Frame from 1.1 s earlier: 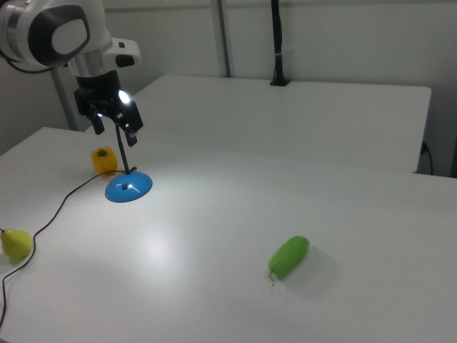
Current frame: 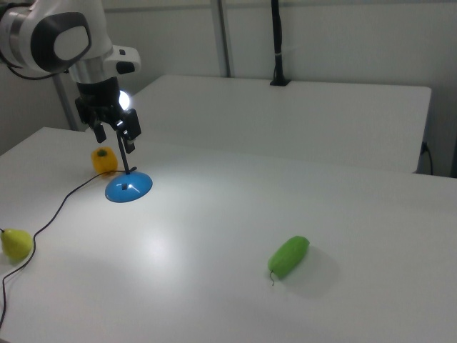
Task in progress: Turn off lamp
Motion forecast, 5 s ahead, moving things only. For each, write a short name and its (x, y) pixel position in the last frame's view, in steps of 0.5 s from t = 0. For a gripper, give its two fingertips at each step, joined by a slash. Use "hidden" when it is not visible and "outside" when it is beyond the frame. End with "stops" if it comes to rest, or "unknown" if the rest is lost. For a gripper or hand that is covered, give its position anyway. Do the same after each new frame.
gripper: (131, 150)/(104, 141) (125, 146)/(122, 145) (118, 153)/(118, 153) (116, 164)/(116, 164) (118, 167)/(117, 167) (117, 171)/(117, 171) (119, 174)/(119, 174) (122, 178)/(122, 178) (124, 181)/(124, 181) stops

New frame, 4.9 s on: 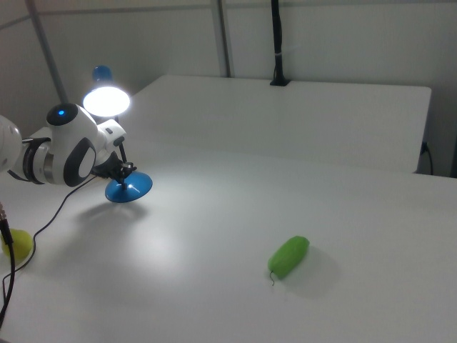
gripper: (123, 181)/(122, 181) (124, 185)/(124, 185) (124, 185)/(124, 185) (125, 186)/(124, 186) (127, 195)/(127, 195) (122, 205)/(120, 205) (109, 196)/(85, 193) (99, 168)/(65, 161) (120, 154)/(88, 144) (135, 142)/(103, 132) unknown

